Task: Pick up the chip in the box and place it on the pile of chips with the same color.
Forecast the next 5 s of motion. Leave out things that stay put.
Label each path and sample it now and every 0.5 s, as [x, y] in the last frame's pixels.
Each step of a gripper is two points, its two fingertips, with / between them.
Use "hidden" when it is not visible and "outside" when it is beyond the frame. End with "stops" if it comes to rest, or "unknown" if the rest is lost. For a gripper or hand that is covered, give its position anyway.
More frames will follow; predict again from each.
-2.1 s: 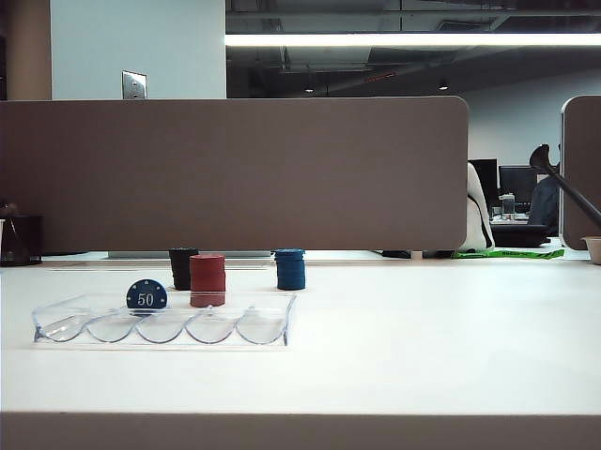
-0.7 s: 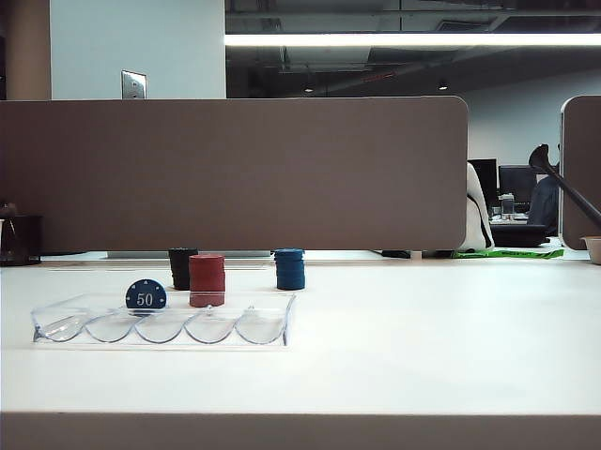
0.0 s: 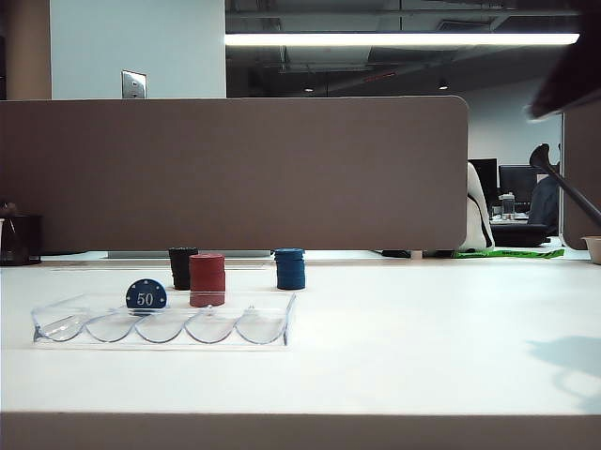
robot's right gripper: [535, 112]/[536, 112] [484, 97]/[485, 97] [482, 95]/[483, 95] [388, 93]/[388, 93] [247, 167]/[247, 167] [186, 224]/[187, 224] [157, 235]/[164, 234] [145, 251]/[153, 249] [142, 264]/[151, 261] [143, 281]/[152, 276] [144, 280]/[154, 275]

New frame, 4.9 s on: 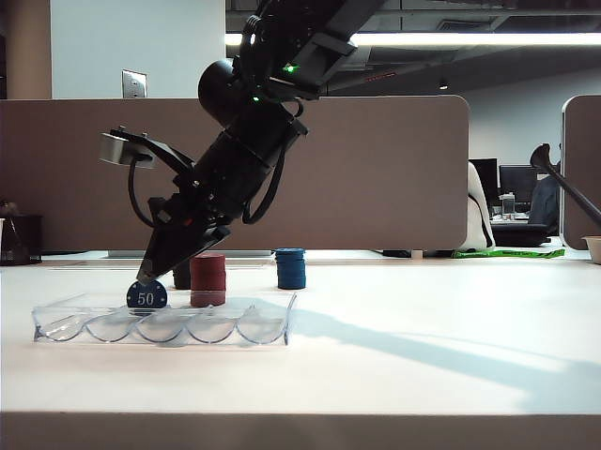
blue 50 poker chip: [146, 298] [146, 298] [144, 301] [144, 302] [144, 302] [143, 302] [141, 302] [140, 301] [135, 299] [127, 261] [138, 184]
robot's right gripper: [142, 281]/[152, 276] [143, 277]/[153, 272] [148, 279]/[158, 274] [146, 282]/[156, 278] [146, 284]/[156, 280] [146, 287]/[156, 284] [143, 287]/[148, 285] [143, 286]/[144, 286] [138, 286]/[139, 286] [130, 253]/[131, 253] [143, 164]/[144, 164]

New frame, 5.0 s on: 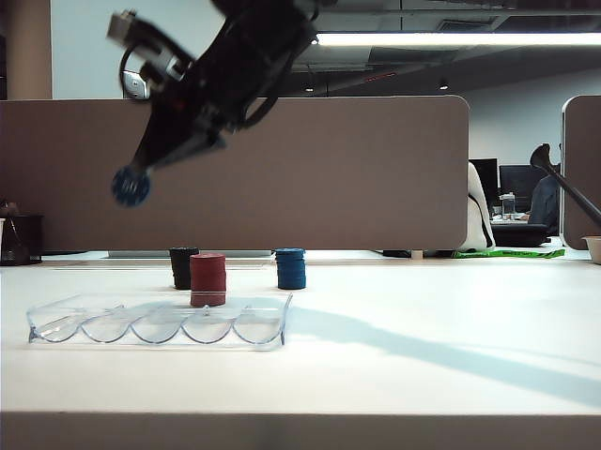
blue 50 poker chip: [131, 187] [237, 147] [259, 167] [287, 177] [289, 200] [290, 211] [289, 217] [293, 224] [295, 232] [289, 236] [290, 242]
robot's right gripper: [140, 169]/[141, 169] [250, 133]/[251, 134] [267, 159]/[268, 160] [297, 172]/[298, 173] [299, 196]/[299, 197] [300, 206]/[300, 207] [298, 211]/[298, 212] [304, 220]/[304, 221] [305, 226]/[306, 227] [299, 229]/[299, 230] [301, 236]/[302, 238]

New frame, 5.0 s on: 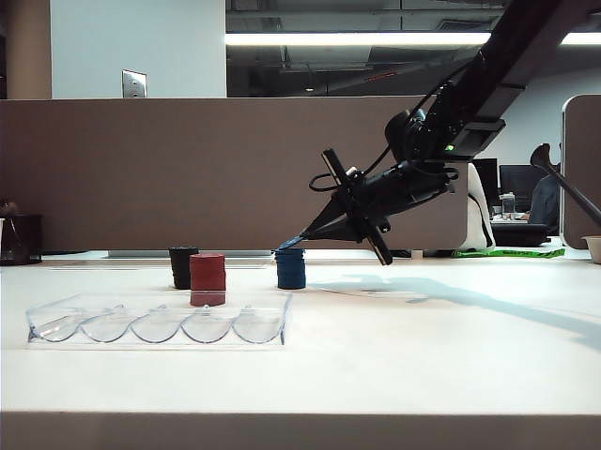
robot's right gripper: [301, 236]/[302, 238] [301, 236]/[302, 238] [304, 236]/[306, 238] [308, 235]/[310, 238] [382, 175]/[383, 176] [428, 101]/[429, 102] [524, 79]/[525, 79] outside outside outside outside

